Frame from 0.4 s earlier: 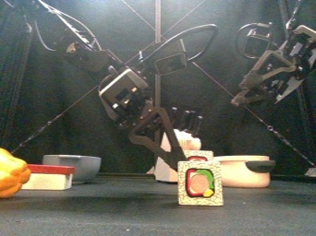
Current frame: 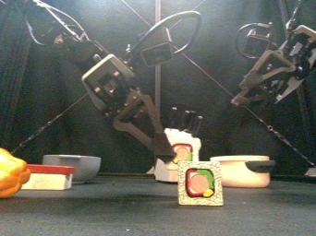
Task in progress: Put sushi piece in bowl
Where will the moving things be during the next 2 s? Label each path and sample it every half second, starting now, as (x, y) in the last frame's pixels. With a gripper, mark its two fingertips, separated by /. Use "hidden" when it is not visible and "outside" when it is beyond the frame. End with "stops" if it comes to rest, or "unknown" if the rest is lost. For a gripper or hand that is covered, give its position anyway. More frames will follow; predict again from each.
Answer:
square sushi piece: (181, 154) (122, 130) (95, 118) (91, 131) hidden
left gripper: (171, 160)/(172, 156) (113, 132)/(115, 130) (88, 120)/(90, 117) (86, 133)/(88, 130) (80, 141)/(87, 132)

